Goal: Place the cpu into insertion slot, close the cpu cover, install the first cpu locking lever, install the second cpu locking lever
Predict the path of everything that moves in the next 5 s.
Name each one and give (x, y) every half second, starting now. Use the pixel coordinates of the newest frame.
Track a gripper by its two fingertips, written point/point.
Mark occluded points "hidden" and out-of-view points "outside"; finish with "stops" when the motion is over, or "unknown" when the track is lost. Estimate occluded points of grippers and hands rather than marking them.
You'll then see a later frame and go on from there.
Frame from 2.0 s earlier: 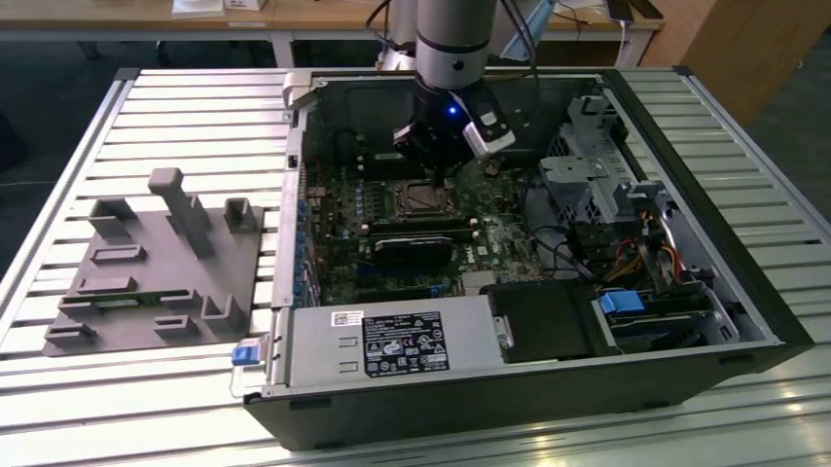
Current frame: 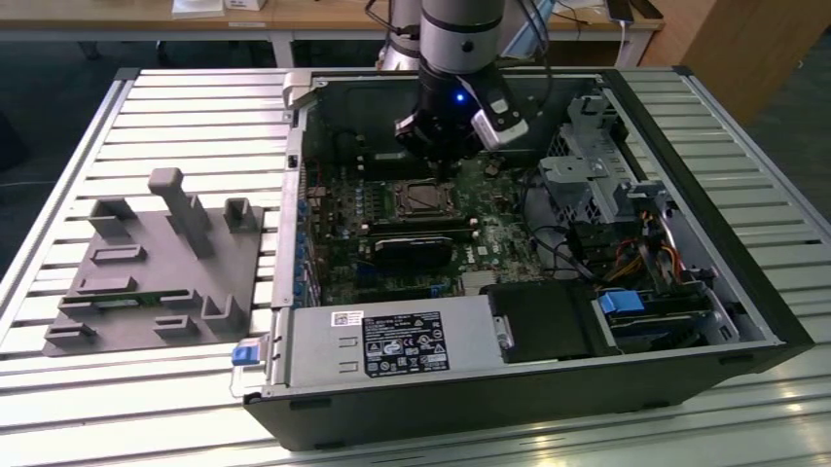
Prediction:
gripper: (441, 187)/(440, 187) (443, 196)/(441, 196) (442, 196)/(441, 196) (442, 197)/(440, 198) (442, 201)/(440, 201) (442, 204)/(441, 204) (442, 207)/(440, 207) (439, 210)/(438, 210) (430, 211)/(428, 211) (423, 213)/(421, 214) (421, 218)/(419, 218)

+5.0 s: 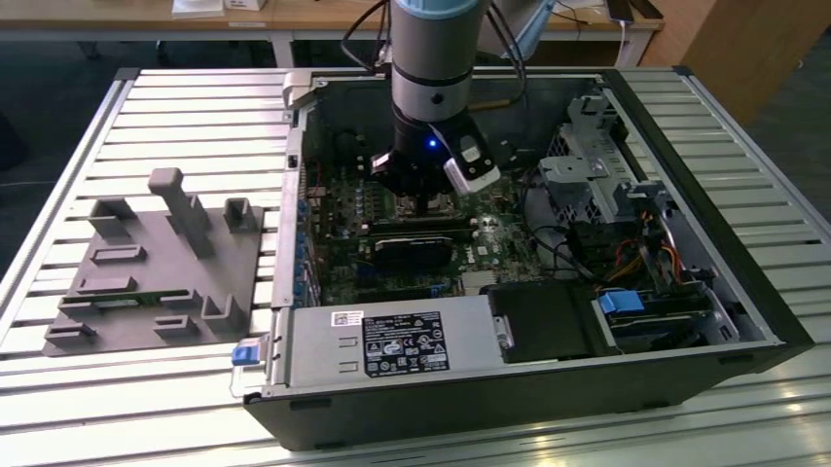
gripper: (421, 218)/(419, 218) (420, 217)/(418, 217) (418, 219)/(417, 219) (412, 221)/(411, 221) (410, 223)/(409, 223) (409, 225)/(407, 225) (408, 226)/(406, 226) (406, 227)/(404, 228) stops

